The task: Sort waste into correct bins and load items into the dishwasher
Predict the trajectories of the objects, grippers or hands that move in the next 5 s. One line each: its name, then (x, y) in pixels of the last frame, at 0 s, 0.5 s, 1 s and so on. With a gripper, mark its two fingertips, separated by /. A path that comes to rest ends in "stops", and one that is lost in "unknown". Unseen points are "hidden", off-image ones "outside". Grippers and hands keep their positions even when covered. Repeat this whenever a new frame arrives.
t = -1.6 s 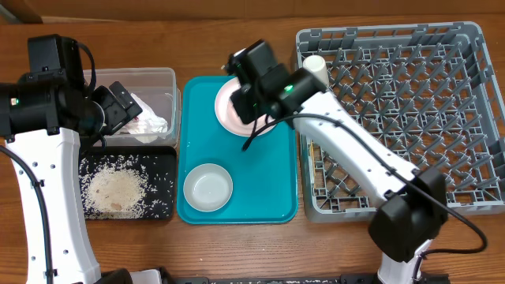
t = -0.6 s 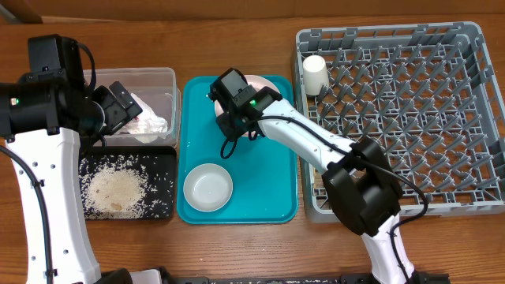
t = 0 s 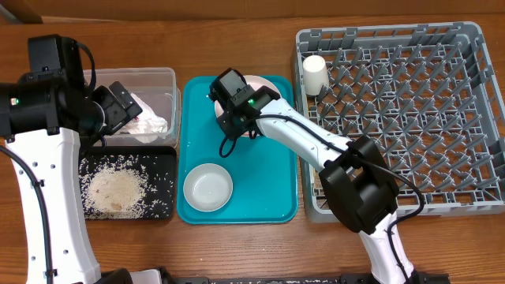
pink bowl: (249, 104) (285, 93) (320, 82) (345, 76) (327, 87) (317, 94) (318, 96) (322, 97) (325, 99) (329, 102) hidden
robot's right gripper: (234, 122)/(234, 122) (236, 107)/(236, 107) (307, 76)/(307, 76) (355, 82)/(355, 82) (333, 94)/(333, 94) (325, 97)/(325, 97) (325, 98)/(325, 98) (334, 97)/(334, 96) (356, 91)/(357, 90) (367, 83)/(369, 86) (295, 105)/(302, 103)

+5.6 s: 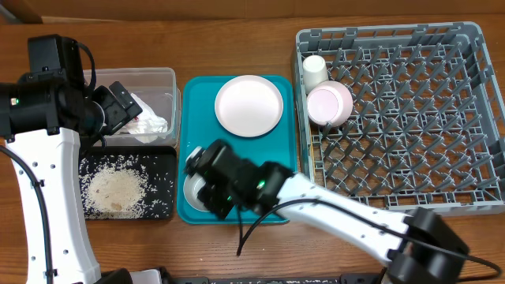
grey bowl: (208, 187) (208, 187) (208, 187) (208, 187) (208, 188) (211, 189) (215, 189) hidden (316, 139) (322, 148) (327, 149)
robot's right gripper: (201, 201)/(207, 192) (188, 215)/(193, 205) (193, 213)/(197, 204) (197, 213)/(200, 207) (202, 215)/(204, 210) (206, 215)/(206, 213) (204, 209)/(204, 208) (269, 140)/(269, 140) (314, 131)/(314, 131) (326, 142)/(326, 142) (341, 141)/(341, 141)

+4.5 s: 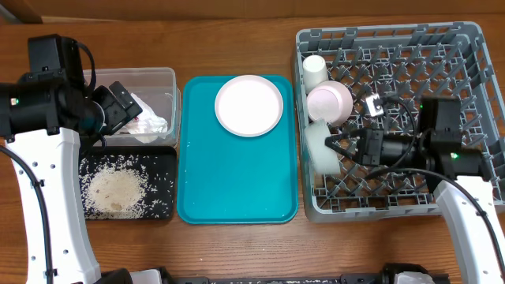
grey bowl: (322, 148) (327, 149) (328, 152) (327, 154) (330, 154) (332, 157) (335, 160) (335, 161) (335, 161) (338, 160) (341, 159)
robot's right gripper: (326, 142)/(326, 142) (341, 141)/(341, 141) (340, 142)/(340, 142) (339, 147)/(339, 147) (347, 144)/(347, 145) (356, 138)/(357, 138) (366, 122)/(368, 125) (347, 130)/(347, 130) (335, 158)/(335, 158) (354, 153)/(354, 153) (320, 124)/(321, 124)

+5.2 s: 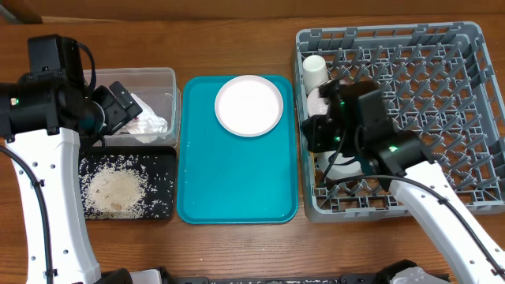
pink plate: (249, 106) (249, 106) (249, 106) (249, 106) (249, 106) (248, 110) (244, 127) (242, 129) (241, 130) (236, 136) (230, 143)
robot's right gripper: (302, 127)/(304, 127) (265, 100)/(269, 99) (232, 121)/(251, 114) (228, 139)/(249, 131) (221, 133)/(241, 124) (230, 132)/(231, 131) (219, 150)/(220, 149) (206, 162)/(208, 161) (229, 139)/(230, 138) (220, 152)/(222, 151) (209, 164)/(211, 163)

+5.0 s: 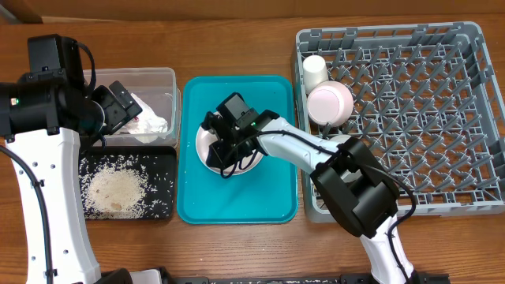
pink plate: (230, 143) (230, 143) (230, 143) (230, 143) (230, 142) (232, 142) (232, 142) (230, 147) (249, 116) (353, 65) (435, 60)
robot's right gripper: (209, 164)/(211, 163) (229, 139)/(232, 138) (251, 124)/(258, 120) (255, 129)/(263, 125) (258, 131)/(267, 126) (264, 134)/(273, 130) (262, 137)/(268, 134) (261, 139)/(263, 138) (263, 106)/(264, 106) (434, 60)/(434, 60) (462, 81)/(462, 82)

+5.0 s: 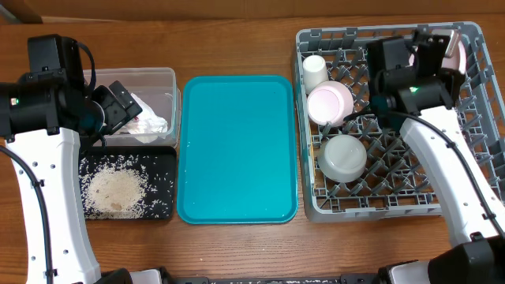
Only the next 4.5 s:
pink plate: (435, 60) (406, 83) (398, 77) (396, 72) (395, 80) (393, 88) (392, 95) stops
robot's right gripper: (462, 81)/(462, 82) (434, 90)/(435, 90) (430, 75)/(430, 75) (428, 71)/(428, 71) (417, 78)/(420, 76) (398, 75)/(439, 61) (297, 86)/(335, 69) (265, 109)/(298, 87) stops

